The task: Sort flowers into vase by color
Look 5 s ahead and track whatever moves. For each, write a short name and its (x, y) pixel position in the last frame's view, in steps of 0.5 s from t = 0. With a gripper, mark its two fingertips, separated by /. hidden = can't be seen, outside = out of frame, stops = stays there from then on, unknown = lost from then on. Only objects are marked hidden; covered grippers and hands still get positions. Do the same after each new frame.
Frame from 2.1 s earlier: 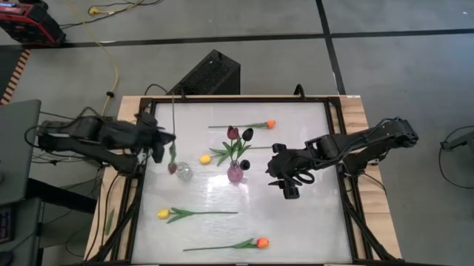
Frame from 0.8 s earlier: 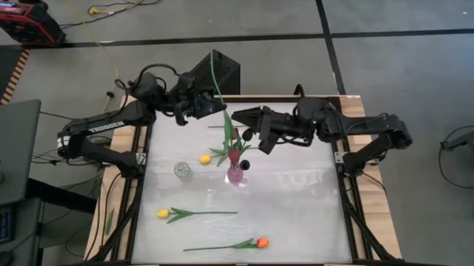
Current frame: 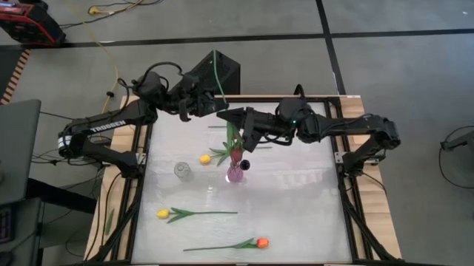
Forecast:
dark red tulip: (230, 121) (250, 118) (298, 115) (281, 139) (264, 163) (247, 186) (242, 172) (237, 170) (225, 162) (229, 156) (213, 146)
robot's left gripper: (226, 105)/(226, 105) (212, 93)/(211, 95) (202, 120)/(202, 123) (207, 172)/(205, 176) (230, 186)/(228, 190) (233, 186)/(228, 198) (235, 177)/(231, 188) (234, 180)/(234, 180) (222, 167)/(222, 167) (226, 157)/(226, 157) (223, 156)/(223, 156)
robot's right gripper: (218, 114)/(218, 114) (240, 97)/(240, 96) (287, 123)/(287, 122) (262, 193)/(262, 193) (240, 203)/(239, 202) (231, 196)/(230, 195) (226, 179)/(226, 178) (228, 182)/(225, 175) (252, 180)/(246, 166) (267, 183)/(262, 169) (270, 172)/(267, 159)

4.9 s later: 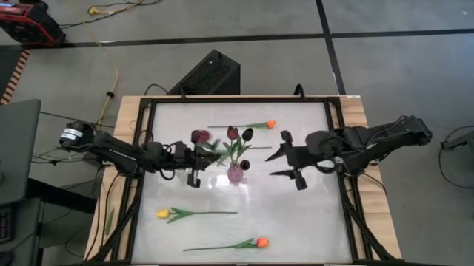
dark red tulip: (210, 146) (222, 144) (225, 148) (227, 153) (230, 156) stops
robot's left gripper: (221, 156)/(221, 156) (228, 154)/(228, 154) (232, 152)/(232, 152) (234, 153)/(234, 154) (234, 154)/(235, 161) (228, 157)/(229, 165) (206, 150)/(206, 158) (205, 129)/(206, 137) (221, 119)/(221, 126) (237, 121)/(237, 128) (229, 126)/(229, 130)

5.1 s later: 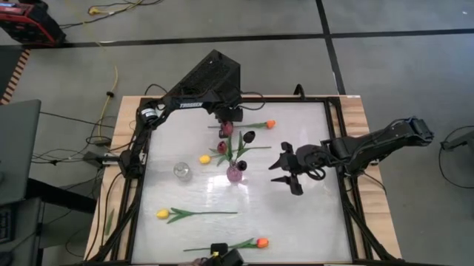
orange tulip: (250, 126) (245, 117) (251, 84) (230, 93) (208, 102) (215, 105) (228, 105) (226, 110) (224, 109) (224, 106) (219, 104)
robot's left gripper: (226, 128)/(226, 130) (226, 118)/(226, 118) (223, 94)/(223, 94) (201, 104)/(201, 104) (196, 118)/(196, 118) (214, 121)/(214, 121) (215, 121)/(215, 121) (217, 125)/(216, 126) (220, 118)/(216, 129) (223, 115)/(220, 125) (223, 117)/(222, 122)
robot's right gripper: (271, 181)/(270, 169) (271, 181)/(269, 169) (270, 180)/(268, 169) (263, 175)/(261, 163) (260, 159)/(259, 144) (228, 133)/(229, 118) (220, 124)/(221, 111) (220, 119)/(220, 119) (220, 118)/(220, 117) stops

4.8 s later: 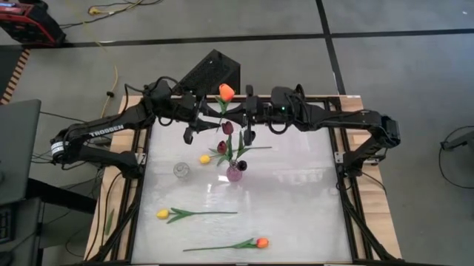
orange tulip: (224, 104) (212, 103) (200, 102) (189, 107) (181, 121) (173, 136) (179, 139) (184, 145) stops
robot's left gripper: (222, 117)/(220, 124) (223, 121)/(222, 122) (219, 118)/(219, 118) (187, 132)/(187, 132) (180, 154)/(180, 154) (178, 149)/(178, 149) (183, 152)/(183, 152) (183, 154)/(183, 157) (170, 148)/(169, 155) (188, 179)/(182, 187) (198, 199)/(194, 208)
robot's right gripper: (221, 115)/(221, 115) (221, 115)/(221, 115) (222, 122)/(223, 113) (248, 130)/(248, 118) (255, 138)/(257, 127) (255, 138)/(257, 127) (255, 138)/(257, 127) (256, 140)/(258, 129) stops

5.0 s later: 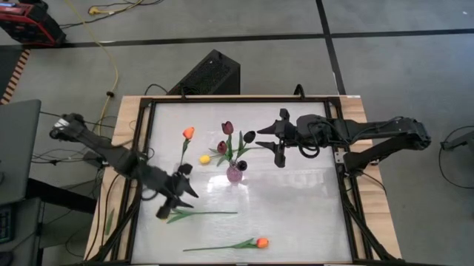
orange tulip: (237, 245) (237, 245) (237, 245) (237, 245) (237, 245) (238, 236) (238, 209) (235, 186) (248, 230) (256, 215) (262, 201)
robot's left gripper: (197, 198)/(193, 206) (201, 223)/(198, 232) (214, 238)/(212, 246) (221, 243)/(220, 250) (218, 245)/(217, 252) (215, 241)/(215, 241) (221, 211)/(221, 211) (213, 192)/(213, 192) (222, 231)/(222, 231) (234, 211)/(234, 211) (238, 202)/(238, 202)
robot's right gripper: (256, 143)/(258, 133) (257, 147)/(258, 138) (258, 183)/(258, 172) (255, 200)/(256, 190) (259, 212)/(259, 202) (259, 213)/(259, 202) (265, 207)/(267, 196) (273, 203)/(276, 193) (256, 219)/(255, 207) (250, 216)/(247, 203) (245, 207)/(243, 194)

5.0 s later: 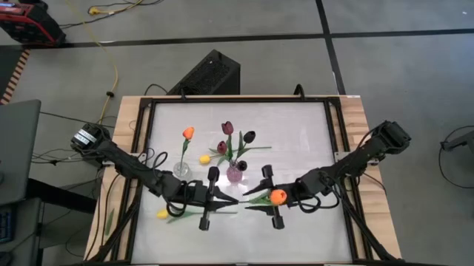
orange tulip: (261, 200) (256, 202) (253, 201) (250, 195) (248, 189) (249, 190) (230, 192) (197, 163) (175, 131) (169, 127) (170, 132)
robot's left gripper: (238, 202)/(238, 202) (239, 201)/(239, 201) (236, 201)/(234, 212) (240, 201)/(238, 213) (242, 199)/(240, 208) (242, 202)/(242, 202) (232, 199)/(232, 199) (204, 170)/(204, 170) (180, 141)/(180, 141) (179, 146)/(179, 146) (179, 147)/(179, 147)
robot's right gripper: (245, 207)/(243, 194) (243, 199)/(242, 199) (247, 213)/(247, 212) (242, 203)/(242, 202) (240, 194)/(240, 194) (241, 198)/(240, 194) (246, 207)/(243, 194) stops

